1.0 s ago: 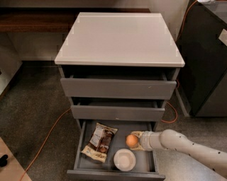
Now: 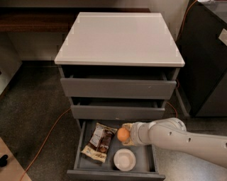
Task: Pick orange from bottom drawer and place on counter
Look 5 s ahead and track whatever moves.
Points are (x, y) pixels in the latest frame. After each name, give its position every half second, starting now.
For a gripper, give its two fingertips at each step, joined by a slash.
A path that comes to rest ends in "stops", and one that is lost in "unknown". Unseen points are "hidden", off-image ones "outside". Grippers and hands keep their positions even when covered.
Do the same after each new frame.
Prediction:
orange: (123, 135) (124, 127) (126, 122) (126, 112) (126, 103) (126, 86) (127, 63) (129, 56) (132, 50) (133, 44) (132, 40)
robot gripper with yellow fingers: (123, 126)/(123, 143) (124, 118)/(124, 136) (125, 113)/(125, 132) (124, 103)/(126, 122) (124, 93)/(127, 112) (123, 76)/(128, 96) (123, 53)/(131, 72) (125, 48)/(133, 66) (127, 42)/(135, 59) (127, 37)/(137, 52) (125, 34)/(138, 47)

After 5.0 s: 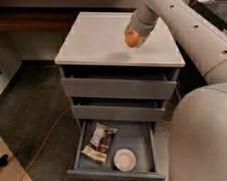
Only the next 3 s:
orange: (132, 40) (133, 40) (133, 41) (132, 42) (132, 43) (132, 45) (131, 46)
robot gripper with yellow fingers: (125, 34)/(138, 47) (126, 35)/(139, 46) (125, 37)/(140, 46) (125, 39)/(139, 47) (124, 41)/(139, 47) (124, 43)/(139, 49) (123, 43)/(139, 50)

